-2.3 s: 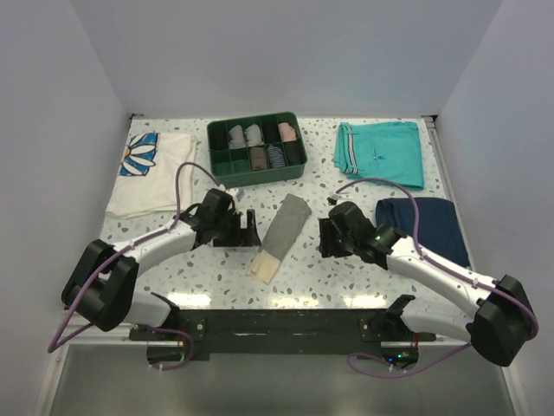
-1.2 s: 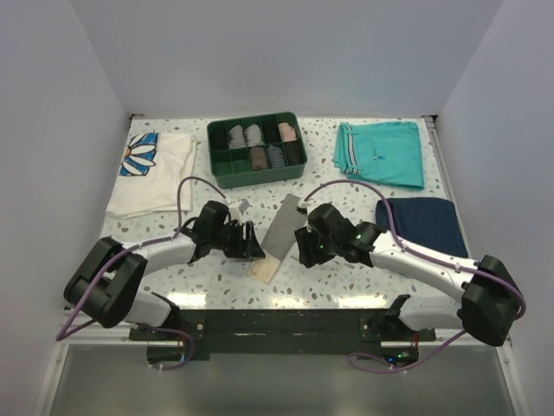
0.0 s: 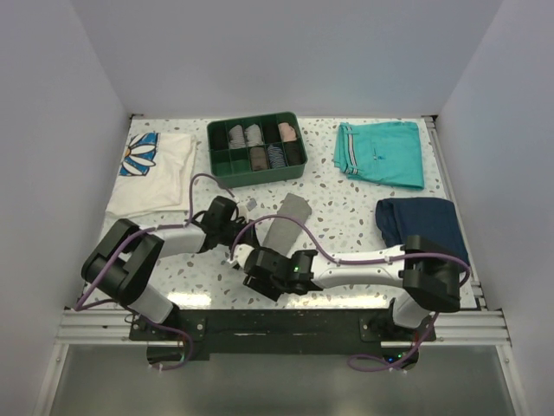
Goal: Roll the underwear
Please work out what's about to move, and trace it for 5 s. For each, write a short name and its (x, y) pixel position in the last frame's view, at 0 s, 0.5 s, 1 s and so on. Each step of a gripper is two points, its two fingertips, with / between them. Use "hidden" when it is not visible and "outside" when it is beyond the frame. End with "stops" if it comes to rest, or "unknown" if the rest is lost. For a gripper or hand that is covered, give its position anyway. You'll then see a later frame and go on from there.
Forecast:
robot's left gripper: (262, 256)/(264, 256) (262, 256)/(265, 256) (262, 256)/(265, 256) (262, 256)/(265, 256) (262, 256)/(265, 256) (252, 248)/(267, 247) (232, 244)/(252, 241) (229, 247)/(249, 245) (230, 249)/(249, 247) (234, 253)/(251, 252) (246, 254)/(260, 254)
robot's right gripper: (267, 289)/(273, 275) (262, 286)/(267, 273) (266, 284)/(270, 272) (266, 281)/(269, 276) (266, 278)/(266, 278) (268, 277)/(268, 277) (270, 273)/(270, 273) (268, 262)/(268, 262) (275, 250)/(275, 250) (281, 248)/(281, 248) (283, 248)/(283, 248)

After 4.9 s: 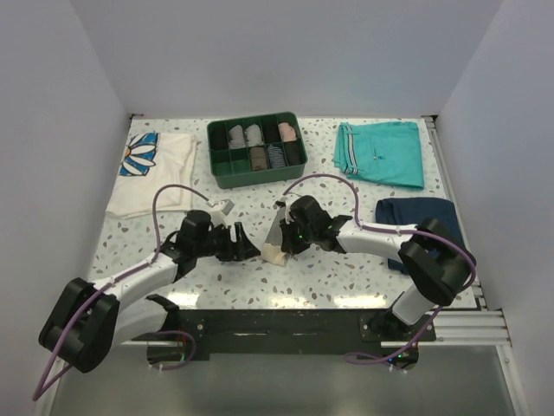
robot's left gripper: (245, 252)/(259, 252) (255, 252)/(267, 254) (263, 249)/(271, 250) (267, 248)/(269, 248) (267, 246)/(269, 246) (266, 246)/(268, 246) (266, 246)/(268, 246) (266, 247)/(268, 247) (261, 240)/(274, 241) (241, 234)/(262, 234) (232, 240)/(254, 240)
robot's right gripper: (283, 248)/(283, 248) (284, 250)/(284, 250) (284, 250)/(284, 250) (284, 251)/(285, 250) (281, 244)/(291, 235) (273, 265)/(281, 253) (271, 262)/(278, 250) (276, 263)/(283, 252) (277, 262)/(281, 257) (275, 261)/(277, 259) (272, 270)/(274, 269)

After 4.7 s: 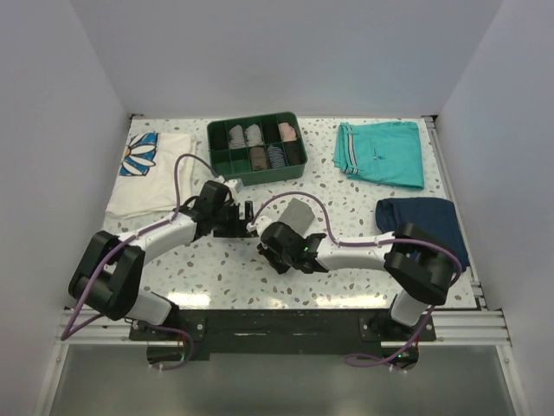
robot's left gripper: (236, 234)/(258, 234) (232, 240)/(254, 240) (237, 241)/(257, 242) (247, 247)/(264, 248) (258, 250)/(275, 250) (258, 250)/(274, 248) (267, 252)/(269, 252) (275, 251)/(275, 251) stops
robot's right gripper: (272, 265)/(274, 263) (274, 271)/(275, 269) (275, 267)/(277, 267) (278, 264)/(279, 264) (279, 264)/(280, 265) (279, 264)/(280, 265) (279, 264)/(281, 264) (280, 257)/(287, 256) (284, 263)/(293, 256) (283, 269)/(291, 260) (292, 265)/(293, 264)

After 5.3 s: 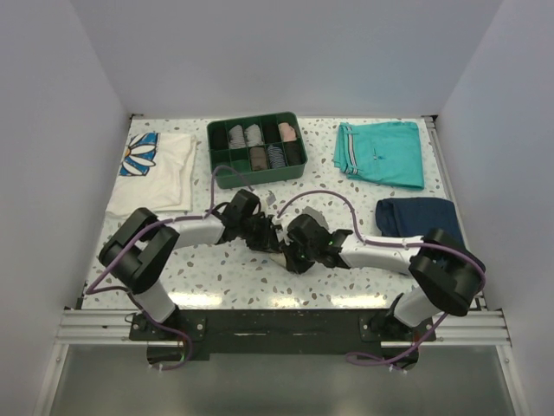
grey underwear with cream waistband: (298, 237) (298, 241) (300, 238) (300, 238) (300, 238) (300, 238) (300, 238) (306, 238) (312, 238) stops
robot's left gripper: (275, 250)/(281, 250) (244, 237)/(258, 235) (253, 248)/(266, 248) (261, 247)/(274, 248) (271, 242)/(281, 244) (271, 247)/(279, 250) (276, 247)/(276, 247) (288, 247)/(288, 247) stops
robot's right gripper: (288, 268)/(289, 267) (284, 269)/(285, 269) (285, 263)/(285, 263) (285, 262)/(286, 263) (286, 263)/(287, 263) (286, 263)/(287, 263) (287, 262)/(288, 263) (288, 257)/(302, 252) (294, 260)/(309, 249) (286, 261)/(300, 249) (295, 262)/(297, 260)

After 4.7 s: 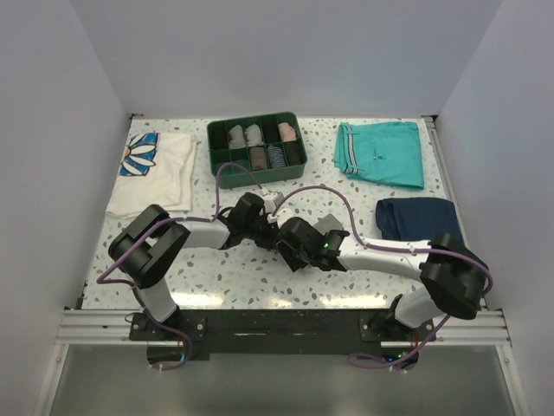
robot's right gripper: (288, 260)/(298, 252) (298, 262)/(299, 261) (304, 261)/(305, 261) (299, 259)/(300, 259) (297, 259)/(298, 259) (295, 259)/(296, 259) (296, 260)/(312, 255) (289, 260)/(305, 246) (289, 266)/(303, 249) (288, 265)/(302, 247) (283, 261)/(295, 245)

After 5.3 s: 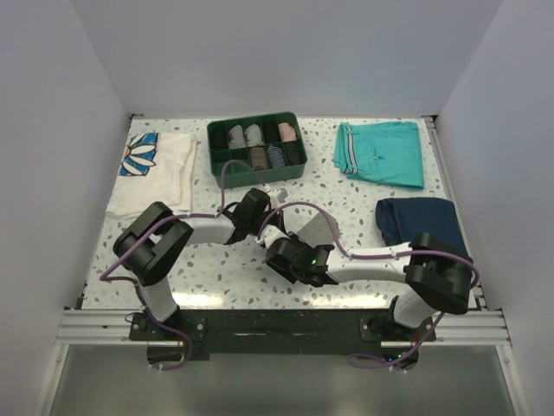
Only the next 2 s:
grey underwear with cream waistband: (310, 237) (311, 238) (308, 239) (306, 243) (293, 252)
robot's left gripper: (291, 244)/(291, 244) (290, 244)/(290, 244) (279, 241)/(285, 241) (250, 218)/(267, 216) (229, 231)/(248, 228)
robot's right gripper: (289, 267)/(300, 252) (291, 266)/(300, 256) (291, 262)/(295, 259) (285, 265)/(289, 263) (273, 274)/(275, 272)

